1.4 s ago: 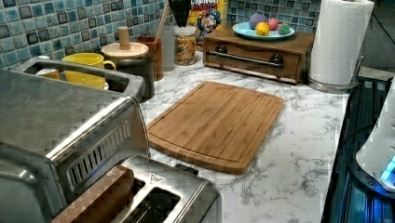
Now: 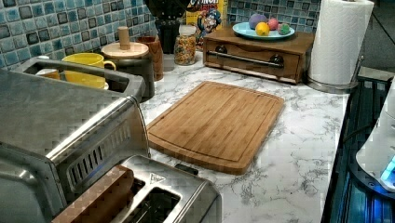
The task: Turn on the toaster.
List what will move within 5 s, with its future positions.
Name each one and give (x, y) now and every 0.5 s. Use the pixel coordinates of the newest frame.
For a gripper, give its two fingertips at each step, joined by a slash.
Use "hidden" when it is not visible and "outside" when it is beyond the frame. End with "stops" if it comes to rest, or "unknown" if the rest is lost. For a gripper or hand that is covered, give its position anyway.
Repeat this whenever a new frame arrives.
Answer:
brown bread slice: (99, 202) (99, 202) (99, 202) (99, 202) (99, 202) (99, 202) (99, 202) (99, 202) (101, 205) (104, 209) (107, 213)
black robot gripper: (167, 53)/(170, 51) (166, 60)/(168, 58) (167, 69)/(170, 67) (177, 79)/(178, 76) (183, 97)/(185, 94) (199, 144)/(200, 140) (191, 146)/(193, 142) (184, 148)/(187, 144) (182, 158)/(185, 154) (182, 170)/(184, 166) (181, 182)/(184, 178)

